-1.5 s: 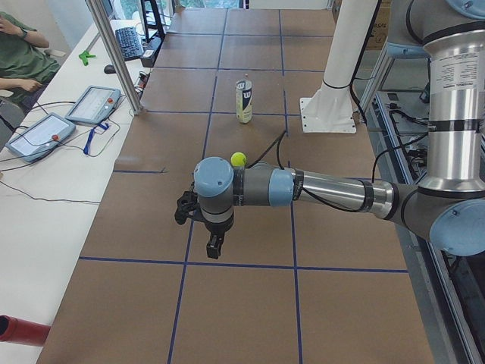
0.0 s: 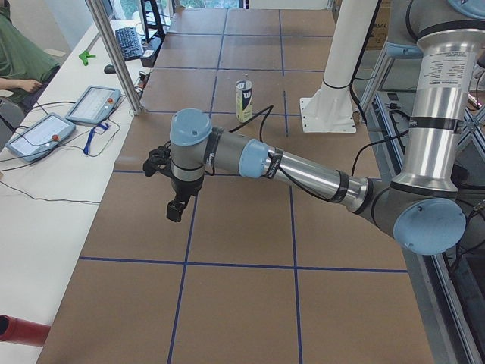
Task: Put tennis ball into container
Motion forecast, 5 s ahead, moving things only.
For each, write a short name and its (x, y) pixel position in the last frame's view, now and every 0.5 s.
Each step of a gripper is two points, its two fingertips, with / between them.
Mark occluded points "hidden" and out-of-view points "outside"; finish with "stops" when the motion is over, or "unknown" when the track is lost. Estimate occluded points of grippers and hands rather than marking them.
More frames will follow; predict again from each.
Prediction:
yellow tennis ball: hidden (239, 160) (239, 160) (239, 160) (239, 160) (239, 160) (239, 160) (238, 154) (236, 135) (235, 110) (236, 88)
black robot gripper: (174, 221)/(180, 214) (192, 176)/(196, 171) (209, 159)/(213, 154) (226, 160)/(228, 154) (237, 162)/(238, 155) (240, 166)/(240, 158) (240, 167)/(240, 159) (240, 163)/(240, 154) (238, 143)/(238, 134) (238, 117)/(237, 110) (240, 95)/(239, 87)

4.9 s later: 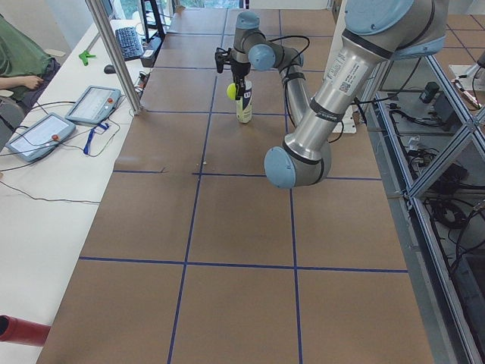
yellow tennis ball: (235, 92) (240, 77) (241, 76) (242, 76) hidden hidden hidden hidden (244, 89) stops
black robot gripper: (239, 99)/(237, 91) (244, 84)/(243, 77) (246, 82)/(244, 75) (239, 89)/(238, 82) (224, 103)/(225, 97) (210, 118)/(212, 112) (207, 160)/(210, 154) (208, 215)/(211, 207) (210, 269)/(213, 260) stops

